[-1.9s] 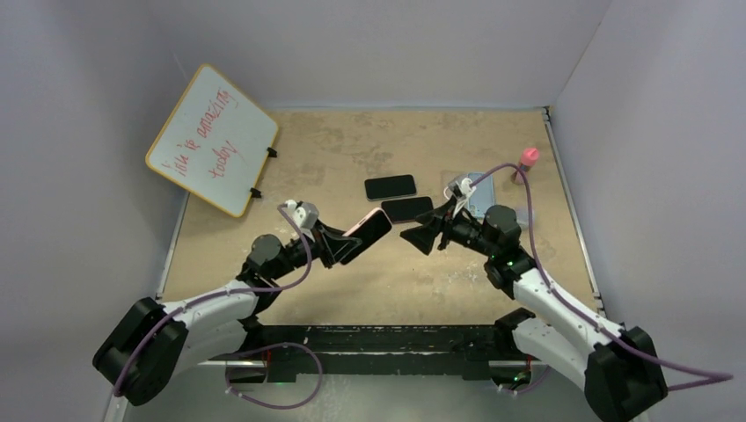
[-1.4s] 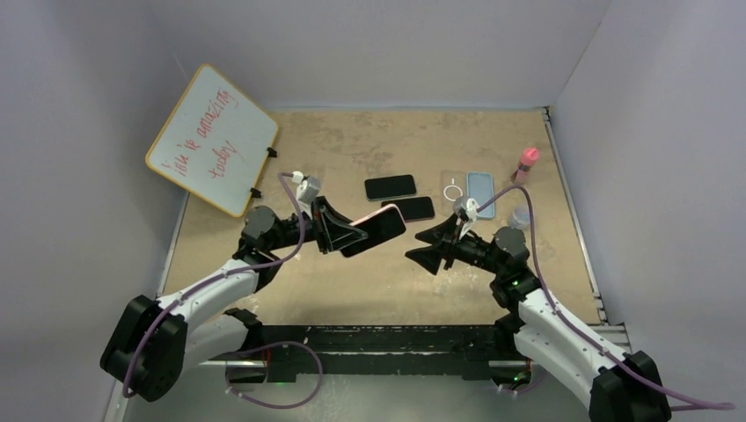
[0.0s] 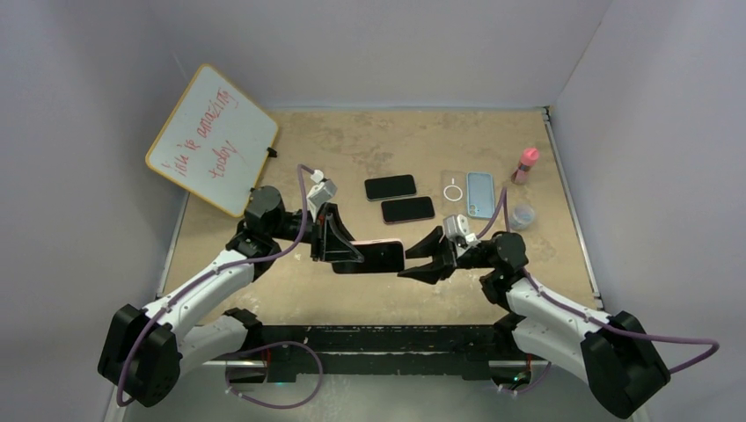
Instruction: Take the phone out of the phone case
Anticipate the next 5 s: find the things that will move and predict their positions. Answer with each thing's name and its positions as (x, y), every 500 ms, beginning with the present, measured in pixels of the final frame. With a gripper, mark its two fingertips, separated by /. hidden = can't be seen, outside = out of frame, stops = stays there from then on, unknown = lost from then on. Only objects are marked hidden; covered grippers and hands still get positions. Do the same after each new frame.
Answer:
black phone with silver edge: (368, 256) (368, 255) (367, 257) (366, 258) (367, 259) (367, 260) (368, 261) (374, 261) (381, 260) stops
pink phone case: (368, 256) (368, 255) (367, 255) (366, 257) (367, 258) (367, 259) (368, 260) (374, 260) (381, 259) stops
robot's left gripper: (365, 253)/(364, 257) (365, 252)/(364, 255) (365, 253)/(364, 256) (364, 254)/(363, 258) (367, 259)/(366, 263) (366, 262)/(364, 266) (368, 262)/(367, 266) (373, 260)/(372, 264) (381, 255)/(382, 258) (377, 251)/(381, 258) (364, 254)/(377, 263)
robot's right gripper: (397, 272)/(395, 258) (396, 275)/(394, 261) (395, 273)/(393, 262) (394, 273)/(393, 268) (393, 277)/(392, 273) (389, 269)/(388, 265) (388, 263)/(388, 259) (389, 266)/(389, 264) stops

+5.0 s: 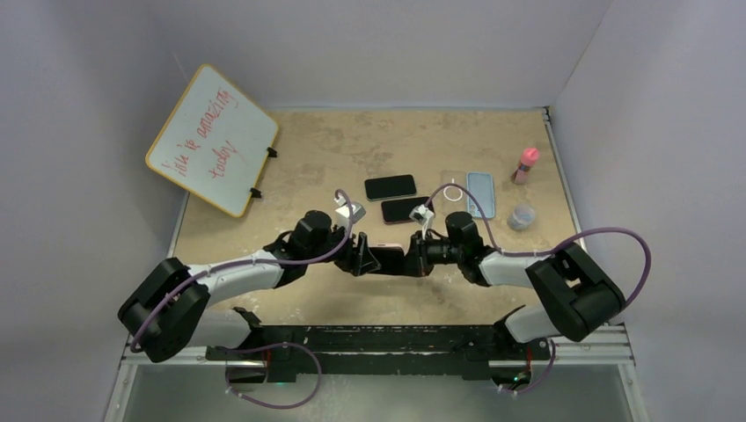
black phone with silver edge: (385, 260) (378, 251) (355, 246) (353, 245) (354, 246) (355, 246) (357, 247) (358, 248) (361, 249) (366, 249) (370, 246)
pink phone case: (385, 259) (378, 250) (355, 246) (353, 245) (354, 246) (355, 246) (357, 247) (358, 248) (362, 249) (367, 249) (370, 248)
robot's left gripper: (365, 254)/(378, 263) (348, 247)/(370, 254) (326, 241)/(351, 243) (327, 238)/(350, 240) (330, 239)/(351, 239) (331, 239)/(351, 238) (333, 240)/(351, 239) (335, 242)/(354, 240) (325, 248)/(347, 245) (325, 250)/(347, 247) (328, 261)/(355, 266)
robot's right gripper: (391, 270)/(391, 269) (386, 261)/(387, 260) (384, 271)/(384, 271) (380, 261)/(387, 256) (374, 250)/(381, 250) (373, 248)/(381, 249) (372, 245)/(377, 245) (373, 245)/(373, 245) (378, 244)/(378, 244) (382, 243)/(382, 243) (383, 241)/(384, 241)

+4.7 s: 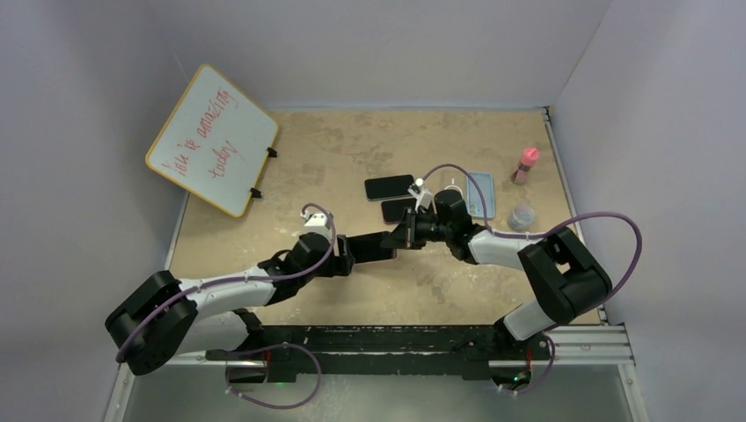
black phone with silver edge: (368, 248) (369, 247) (363, 247) (357, 245) (351, 245) (375, 250) (412, 236) (408, 234) stops
pink phone case: (369, 248) (367, 250) (361, 252) (354, 254) stops
robot's left gripper: (330, 257)/(353, 258) (331, 265)/(359, 271) (337, 263)/(366, 264) (331, 268)/(359, 262) (308, 272)/(335, 259) (292, 272)/(322, 257) (301, 235)/(335, 227) (305, 194)/(342, 199) (281, 196)/(319, 201) stops
robot's right gripper: (383, 243)/(383, 243) (382, 242)/(382, 242) (373, 248)/(373, 248) (368, 245)/(368, 245) (366, 244)/(366, 244) (398, 235)/(398, 235) (430, 234)/(430, 234) (426, 233)/(427, 234) (424, 214)/(438, 221) (423, 205)/(442, 210) (409, 204)/(429, 206)

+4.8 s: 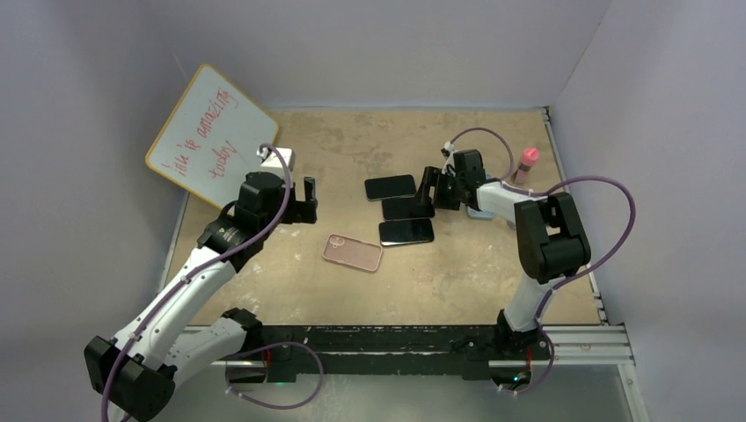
robot's right gripper: (413, 202)/(433, 205) (406, 205)/(426, 207) (410, 205)/(431, 207) (406, 205)/(426, 206) (402, 205)/(422, 205) (416, 218)/(438, 219) (410, 227)/(430, 230) (406, 227)/(426, 231) (383, 234)/(402, 225) (361, 254)/(373, 242) (374, 258)/(387, 255)

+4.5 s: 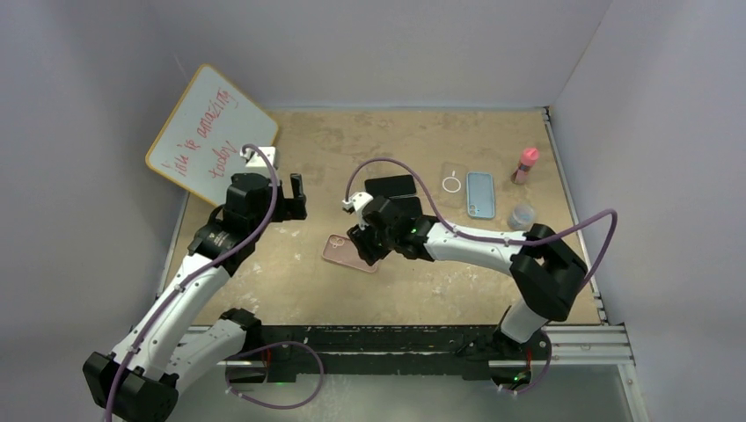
pink phone case: (352, 254) (352, 257) (351, 260) (354, 261) (355, 263) (354, 260) (357, 248) (365, 232) (368, 225) (392, 200) (428, 169)
robot's left gripper: (267, 196)/(304, 197) (271, 197)/(308, 199) (280, 199)/(315, 203) (320, 211)/(346, 225) (347, 232)/(360, 257) (358, 249)/(362, 261) (362, 233)/(363, 235) (360, 220)/(362, 221) (361, 216)/(362, 217) (339, 175)/(358, 184) (309, 181)/(333, 189)
robot's right gripper: (361, 254)/(373, 242) (374, 258)/(387, 256) (377, 261)/(377, 261) (380, 252)/(380, 252) (378, 252)/(378, 252) (374, 250)/(374, 250) (375, 236)/(387, 227) (376, 235)/(392, 226) (378, 229)/(379, 229) (402, 207)/(402, 207) (444, 172)/(444, 172)

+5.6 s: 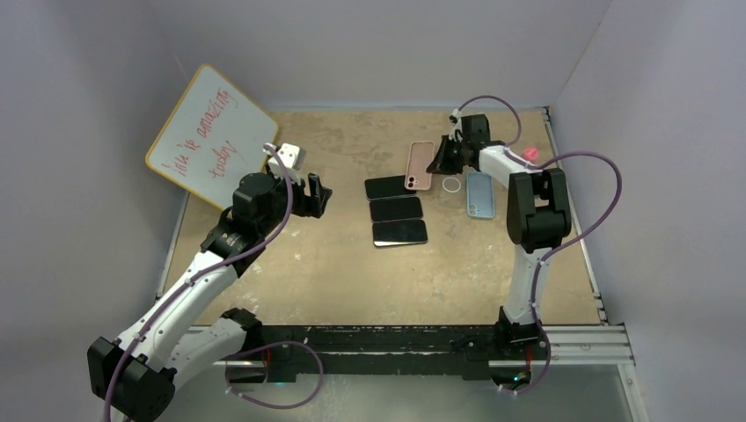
pink phone case: (420, 166) (440, 168) (454, 172) (460, 171) (447, 181) (442, 186) stops
robot's left gripper: (306, 182)/(330, 190) (306, 182)/(330, 190) (307, 182)/(331, 191) (308, 183)/(332, 191) (308, 183)/(332, 191) (308, 183)/(332, 191) (309, 183)/(333, 191) (309, 183)/(333, 192) (309, 183)/(333, 192) (307, 183)/(331, 191) (248, 176)/(287, 177)
robot's right gripper: (431, 170)/(431, 170) (449, 173)/(449, 173) (466, 177)/(466, 177) (468, 174)/(468, 174) (451, 186)/(451, 186) (448, 189)/(456, 188) (442, 185)/(459, 183) (439, 177)/(458, 175) (431, 179)/(450, 176) (432, 179)/(453, 176) (466, 159)/(501, 162)

